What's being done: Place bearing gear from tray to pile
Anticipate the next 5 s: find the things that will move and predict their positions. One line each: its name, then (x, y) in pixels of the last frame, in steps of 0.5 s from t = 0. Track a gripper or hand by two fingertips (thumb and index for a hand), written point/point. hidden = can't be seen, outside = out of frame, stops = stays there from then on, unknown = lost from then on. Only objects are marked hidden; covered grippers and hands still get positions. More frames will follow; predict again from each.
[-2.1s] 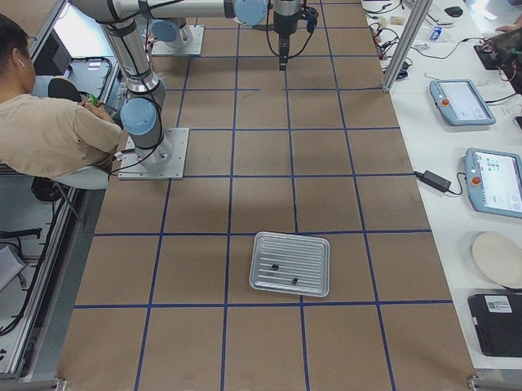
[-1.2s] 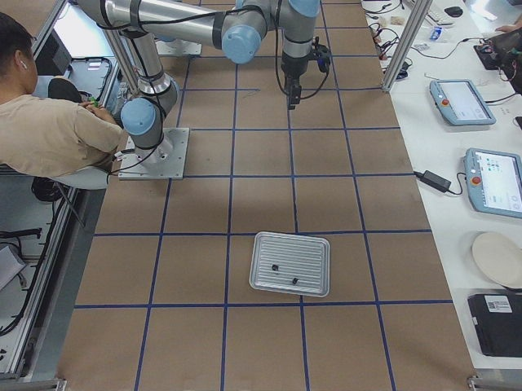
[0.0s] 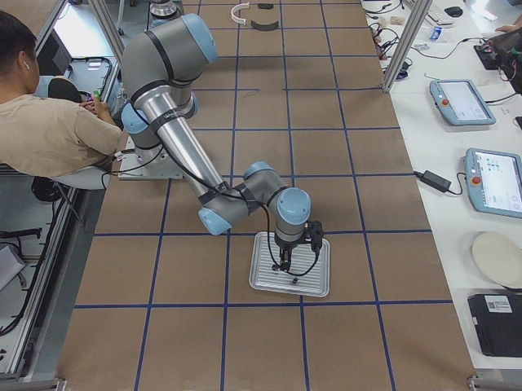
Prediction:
small black bearing gear: (275, 266) (275, 266) (275, 266) (275, 266) (275, 266) (275, 266) (286, 238) (305, 182) (299, 140) (285, 101) (277, 75)
hand on the left: (94, 99)/(82, 103) (89, 99)/(81, 105) (83, 99)/(79, 106) stops
robot's right gripper: (285, 240)/(284, 265) (279, 251)/(278, 274) (273, 257)/(273, 276) (275, 261)/(274, 273) (276, 262)/(276, 274) (276, 265)/(276, 272) (279, 254)/(279, 258) (303, 185)/(304, 189) (302, 125)/(303, 128) (288, 86)/(288, 89) (276, 72)/(275, 74)

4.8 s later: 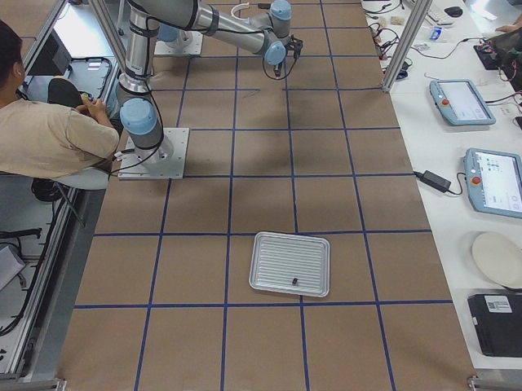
robot's right gripper: (278, 73)/(278, 75) (275, 72)/(275, 77) (292, 80)/(294, 94) (312, 121)/(320, 136) (304, 182)/(318, 200) (288, 234)/(304, 254) (288, 258)/(307, 277) (288, 264)/(310, 280) (288, 270)/(306, 282) (289, 274)/(302, 283) (293, 278)/(296, 281)

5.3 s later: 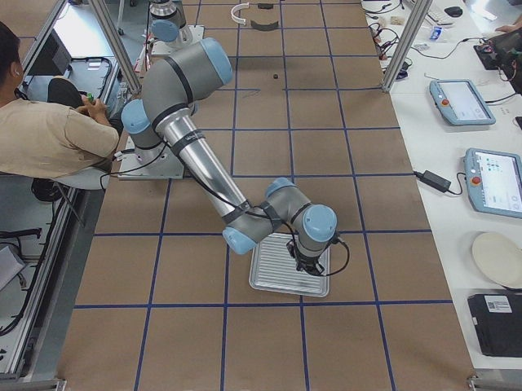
small black bearing gear: (300, 268) (310, 210) (319, 152) (307, 121) (289, 97) (276, 81) stops
robot's right gripper: (300, 265)/(303, 268) (326, 205)/(328, 208) (324, 148)/(325, 151) (302, 105)/(302, 107) (281, 82)/(281, 84) (277, 78)/(276, 81) (293, 71)/(292, 84) (305, 70)/(306, 85) (294, 53)/(295, 69) (287, 50)/(290, 67) (285, 50)/(288, 67)

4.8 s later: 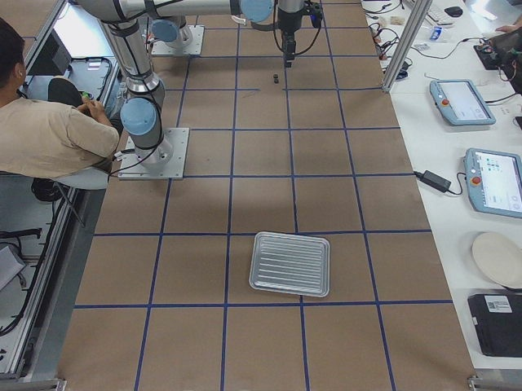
robot's left gripper: outside outside outside outside outside outside outside outside outside/(280, 0) (273, 14)/(276, 25) (264, 46)/(273, 56)

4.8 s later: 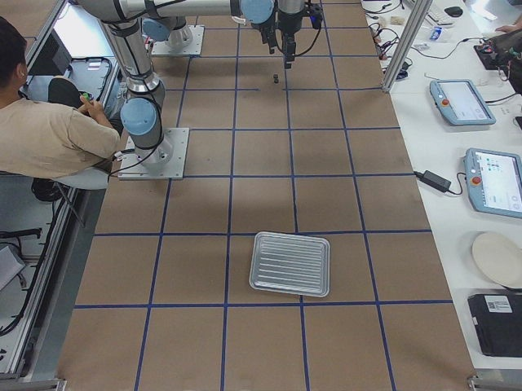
robot's left gripper: (266, 39)/(273, 49) (263, 57)/(274, 65) (268, 62)/(281, 69) (274, 65)/(287, 73) (268, 68)/(282, 76) (266, 72)/(281, 78) (271, 73)/(284, 78) (274, 75)/(283, 78) (277, 76)/(281, 77) (287, 58)/(291, 60) (289, 26)/(292, 28)

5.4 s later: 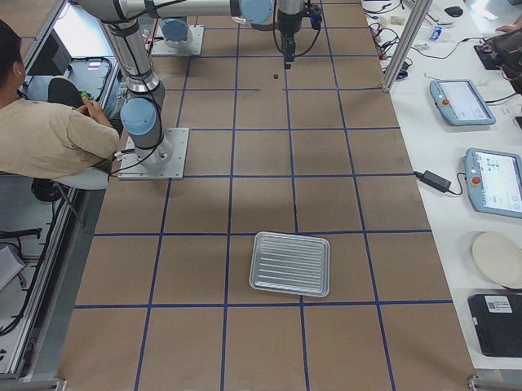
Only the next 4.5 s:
hand on the left: (83, 98)/(77, 110) (83, 97)/(77, 110) (83, 96)/(78, 110) (79, 94)/(76, 105) (72, 92)/(75, 96) (61, 89)/(68, 80) (36, 64)/(37, 55) (17, 48)/(14, 40) (10, 46)/(6, 37) (11, 50)/(8, 38)
robot's left gripper: outside/(285, 2) outside (265, 0)/(266, 3) outside/(269, 6) (273, 23)/(278, 35) (277, 52)/(282, 63) (274, 63)/(279, 75) (274, 68)/(277, 75) (279, 64)/(281, 68) (282, 30)/(284, 33)

